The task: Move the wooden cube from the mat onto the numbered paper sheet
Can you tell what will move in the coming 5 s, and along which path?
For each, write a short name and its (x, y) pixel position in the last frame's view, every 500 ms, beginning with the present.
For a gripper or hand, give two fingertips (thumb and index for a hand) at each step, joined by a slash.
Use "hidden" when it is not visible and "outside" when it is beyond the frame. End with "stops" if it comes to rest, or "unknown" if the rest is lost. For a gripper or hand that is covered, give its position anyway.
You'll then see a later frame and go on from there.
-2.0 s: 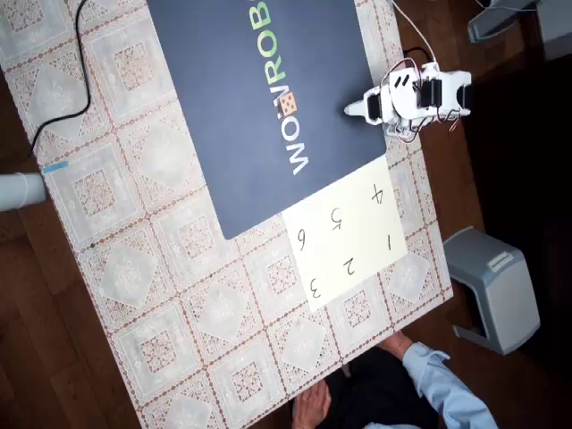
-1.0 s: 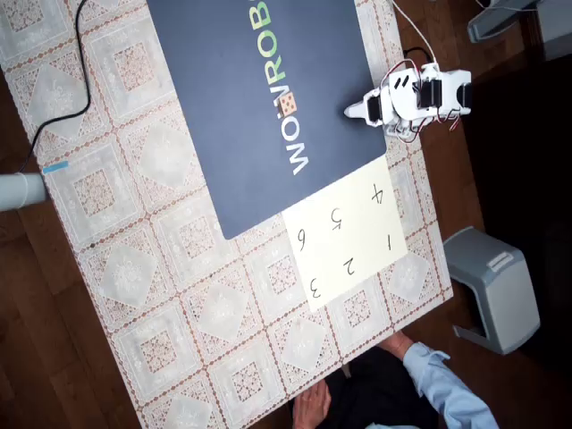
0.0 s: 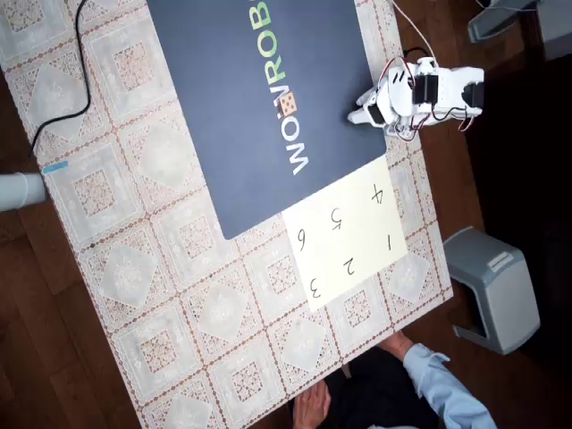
wooden cube with dots: (287, 104) (287, 104) (287, 104) (287, 104) (287, 103) (297, 121) (319, 168) (330, 194) (332, 205) (336, 212) (339, 217)
gripper: (353, 103)/(347, 112) (333, 86)/(323, 93) (304, 68)/(287, 66) (302, 100)/(283, 98) (294, 105)/(277, 105) (296, 107)/(288, 108) (311, 153)/(305, 159) (363, 212)/(361, 222) (340, 200)/(336, 209) (345, 216)/(341, 226) (346, 216)/(340, 231)

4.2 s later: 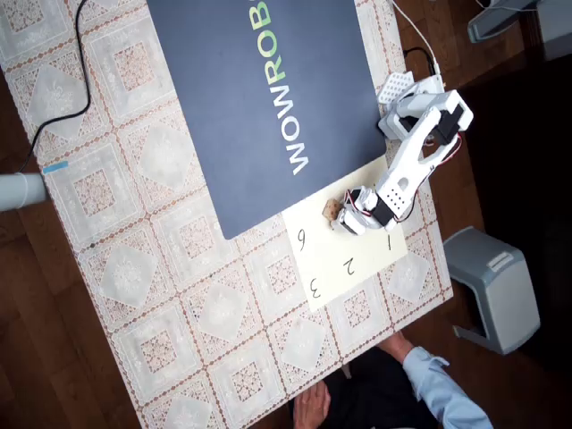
wooden cube with dots: (333, 210) (337, 214) (341, 218) stops
hand on the left: (327, 386)/(321, 376) (327, 386)/(321, 376) (327, 386)/(321, 376) (337, 386)/(332, 375) (349, 387)/(346, 373) (342, 383)/(337, 371) (335, 379)/(329, 369) (329, 374)/(320, 366) stops
gripper: (337, 208)/(333, 217) (345, 217)/(341, 227) (346, 217)/(340, 232) (346, 188)/(342, 199) (345, 116)/(344, 116) (346, 114)/(346, 114) stops

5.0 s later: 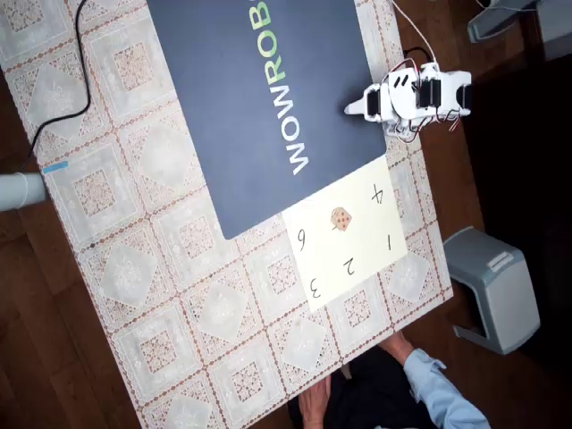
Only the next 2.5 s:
hand on the left: (329, 374)/(320, 366) (329, 374)/(320, 366) (329, 374)/(320, 366) (329, 374)/(320, 366) (324, 377)/(311, 370) (319, 381)/(302, 374)

